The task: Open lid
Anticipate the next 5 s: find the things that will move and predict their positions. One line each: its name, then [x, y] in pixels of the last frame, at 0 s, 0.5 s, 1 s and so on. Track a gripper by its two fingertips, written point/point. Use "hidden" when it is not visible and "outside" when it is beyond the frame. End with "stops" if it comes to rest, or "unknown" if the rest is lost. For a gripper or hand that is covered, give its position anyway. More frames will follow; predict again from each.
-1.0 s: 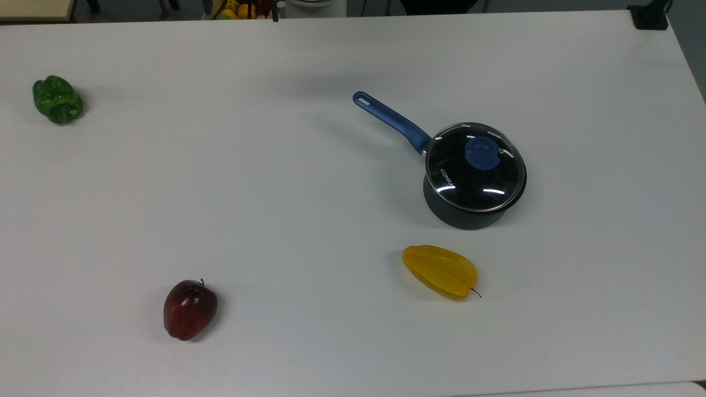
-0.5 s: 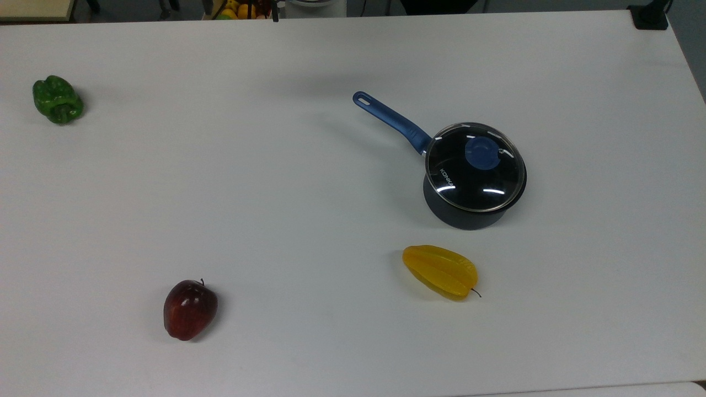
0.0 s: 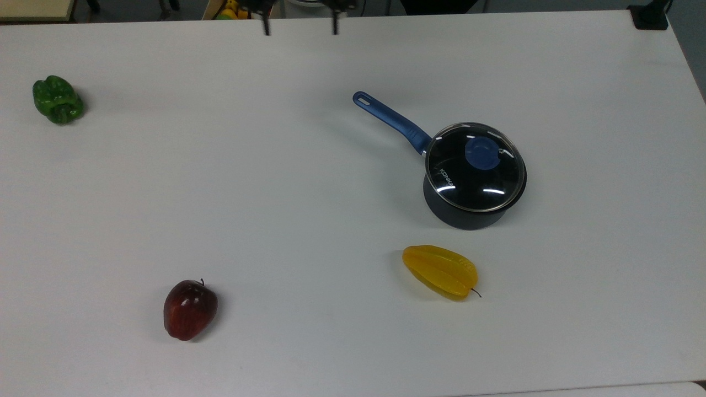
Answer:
glass lid with blue knob: [475, 167] [475, 167] [475, 167] [475, 167] [475, 167] [475, 167] [475, 167] [475, 168] [469, 162] [444, 147] [337, 145]
gripper: [274, 33]/[336, 31] [398, 82]/[456, 75] [455, 122]/[509, 113] [453, 147]/[506, 147] [457, 147]/[509, 147] [458, 150]/[507, 151] [462, 153]/[500, 154] [466, 155]/[499, 155] [468, 151]/[502, 151] [437, 129]/[473, 133] [311, 121]/[345, 134]

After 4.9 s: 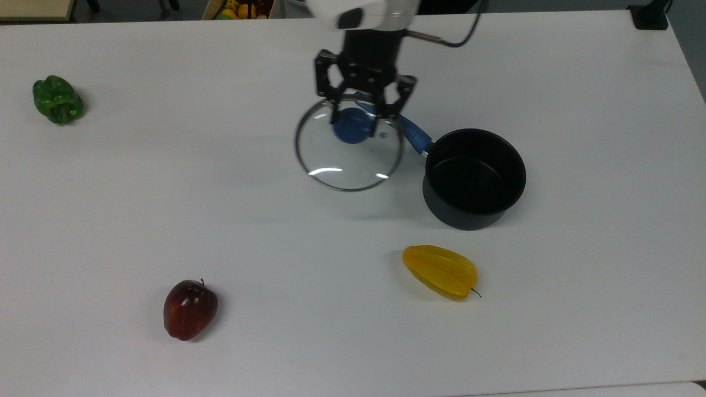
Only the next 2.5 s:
glass lid with blue knob: [350, 142] [268, 162] [261, 182] [258, 193] stops
gripper: [331, 121]/[366, 133] [250, 143]/[281, 156] [248, 169]/[276, 179] [243, 176]/[270, 186] [238, 173]/[276, 186] [224, 158]/[272, 177]

